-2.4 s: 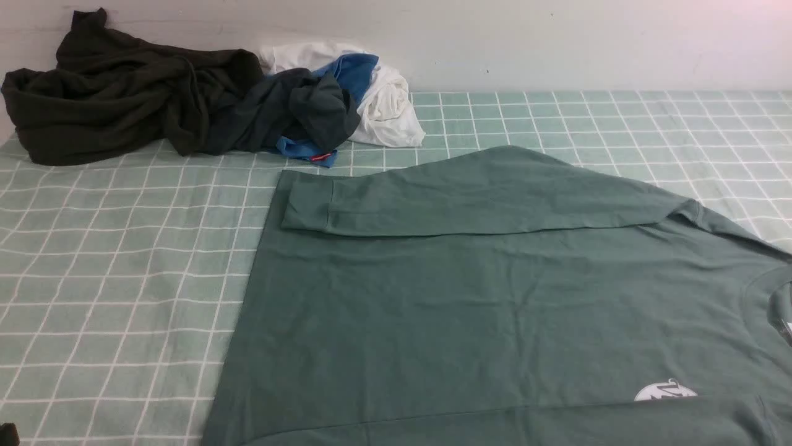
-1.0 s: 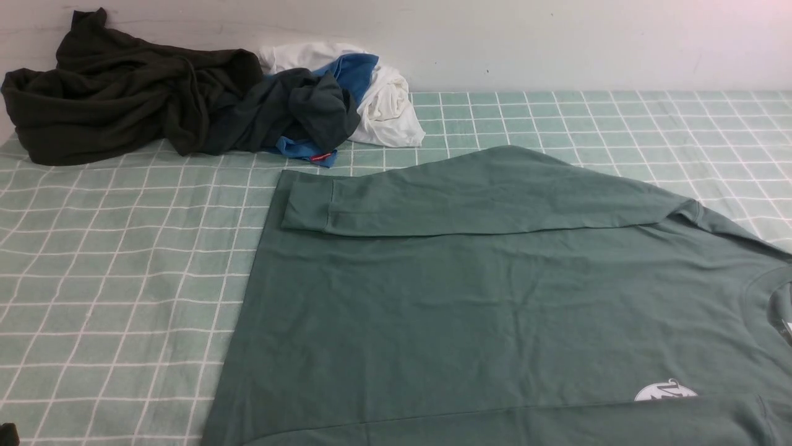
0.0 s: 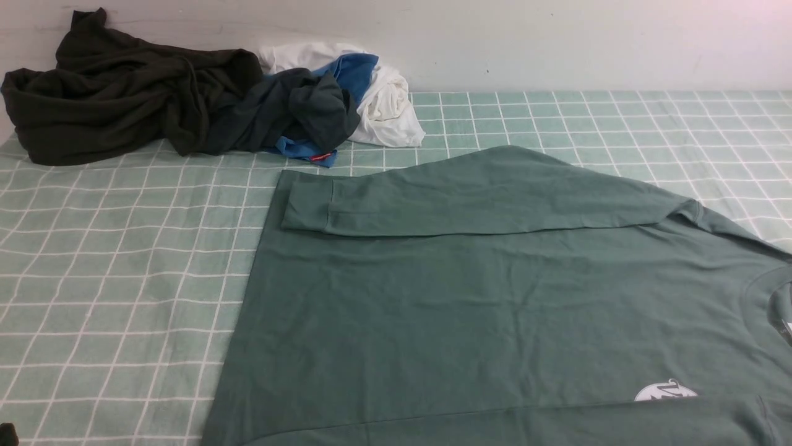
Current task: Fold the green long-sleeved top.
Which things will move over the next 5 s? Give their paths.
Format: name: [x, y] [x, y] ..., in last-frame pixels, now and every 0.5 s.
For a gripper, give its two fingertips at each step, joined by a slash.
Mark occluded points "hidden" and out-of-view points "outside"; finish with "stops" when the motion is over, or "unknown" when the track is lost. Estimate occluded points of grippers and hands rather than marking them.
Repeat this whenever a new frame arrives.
robot's left gripper: [9, 444]/[9, 444] [78, 429]/[78, 429] [69, 414]/[69, 414] [29, 391]/[29, 391] [198, 443]/outside outside [252, 429]/outside outside [305, 287]/[306, 287] [301, 269]/[301, 269] [298, 241]/[314, 255]
robot's right gripper: outside outside outside outside outside outside outside outside outside [723, 442]/[723, 442] [723, 425]/[723, 425]

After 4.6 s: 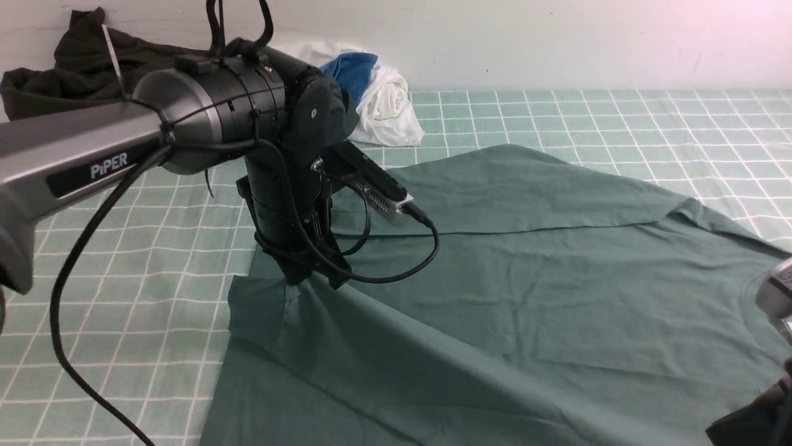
robot's left gripper: [298, 274]/[298, 275] [294, 217]/[318, 235] [274, 208]/[307, 216] [291, 219]/[317, 224] [312, 215]/[314, 216] [294, 267]/[296, 268] [255, 392]/[258, 394] [246, 440]/[250, 443] outside outside outside
robot's right gripper: [722, 440]/[722, 440] [726, 422]/[726, 422] [727, 405]/[727, 405] [726, 404]/[726, 404] [723, 395]/[723, 395] [756, 428]/[756, 428] outside outside outside outside outside

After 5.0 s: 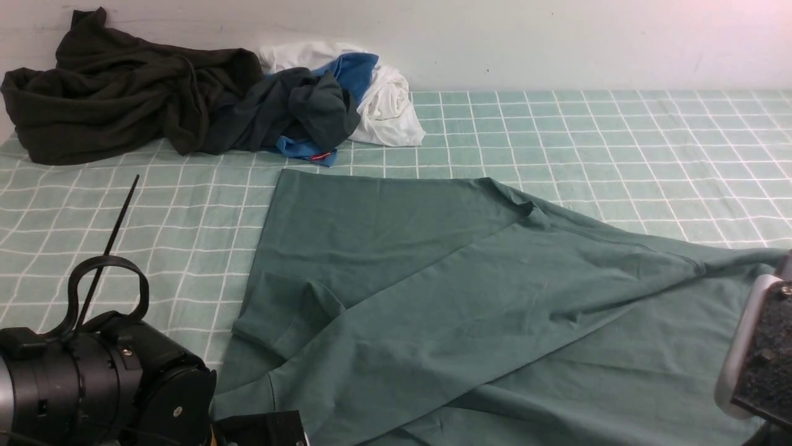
green long-sleeved top: [494, 331] [494, 331] [483, 337] [483, 337] [483, 337] [477, 331] [461, 318] [464, 297] [477, 272] stops
robot's left gripper: outside outside outside outside outside outside outside [211, 203]/[212, 203] [242, 185]/[243, 186] [241, 160]/[252, 171] [212, 171]/[235, 189]
robot's right gripper: outside outside outside outside outside outside [669, 419]/[669, 416] [652, 214]/[653, 212] [609, 195]/[610, 193] [593, 184]/[610, 172] [533, 203]/[555, 190]

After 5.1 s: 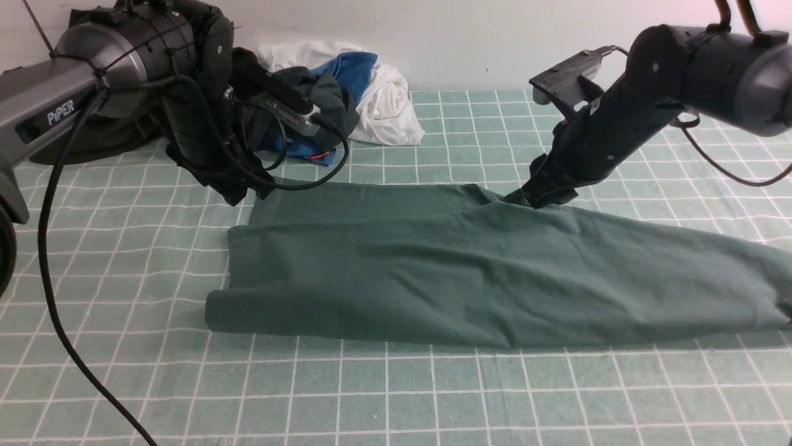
robot's left gripper: [213, 181]/[235, 198] [262, 213]/[277, 231] [269, 229]/[272, 233] [270, 174]/[270, 174] [263, 190]/[264, 192] [280, 214]/[300, 236] [290, 228]/[291, 228] [292, 165]/[292, 165] [288, 177]/[288, 177] [290, 177]/[290, 177] [276, 168]/[284, 174]
robot's right gripper: [532, 200]/[553, 187] [537, 199]/[558, 184] [541, 196]/[562, 180] [580, 193]/[601, 177] [551, 208]/[571, 194] [549, 210]/[569, 195] [551, 212]/[571, 198] [553, 201]/[575, 184] [549, 209]/[565, 196] [571, 171]/[571, 171] [646, 194]/[649, 193]

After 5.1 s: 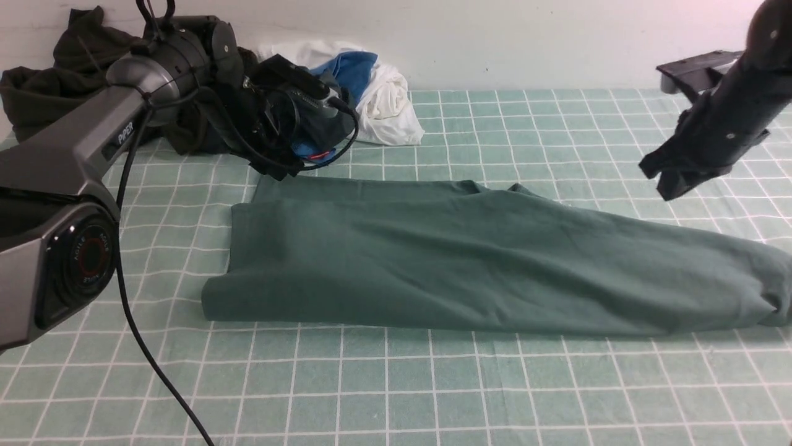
green long-sleeved top: [479, 261] [479, 261] [479, 261] [479, 261] [479, 261] [479, 260] [479, 260] [473, 250] [472, 243] [483, 250] [482, 250]
robot's left gripper: [271, 164]/[284, 174] [267, 119]/[280, 127] [274, 178]/[281, 185] [278, 199]/[303, 221] [294, 212]/[294, 213] [293, 194]/[294, 195] [293, 195]/[293, 195] [297, 172]/[297, 172] [307, 153]/[308, 153] [264, 148]/[285, 158] [345, 221]/[345, 221]
robot's right gripper: [661, 196]/[666, 194] [725, 180]/[737, 178] [713, 184]/[724, 182] [692, 205]/[703, 202] [648, 191]/[657, 187] [552, 200]/[583, 180] [552, 204]/[556, 202] [571, 188]/[571, 188] [577, 180]/[577, 179] [581, 159]/[600, 152] [649, 174]/[673, 166]

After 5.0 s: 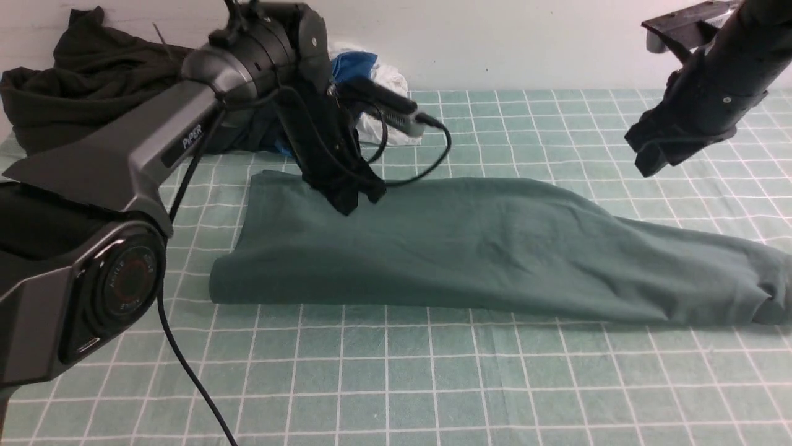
green long-sleeved top: [483, 250] [480, 253] [476, 256] [475, 257] [525, 239] [501, 245] [463, 258] [458, 261] [453, 264] stops
robot's left gripper: [346, 206]/[347, 206] [296, 285]/[296, 285] [298, 285]/[298, 285] [296, 282]/[296, 282] [214, 137]/[214, 137] [75, 194]/[75, 194] outside outside outside outside outside
robot's right gripper: [643, 169]/[667, 161] [751, 285]/[778, 285] [757, 300]/outside [763, 301]/[768, 301] outside [520, 105]/[523, 104] [364, 233]/[369, 230] [431, 213]/[458, 195] [393, 288]/[419, 272] [420, 185]/[450, 164] [636, 173]/[638, 172]

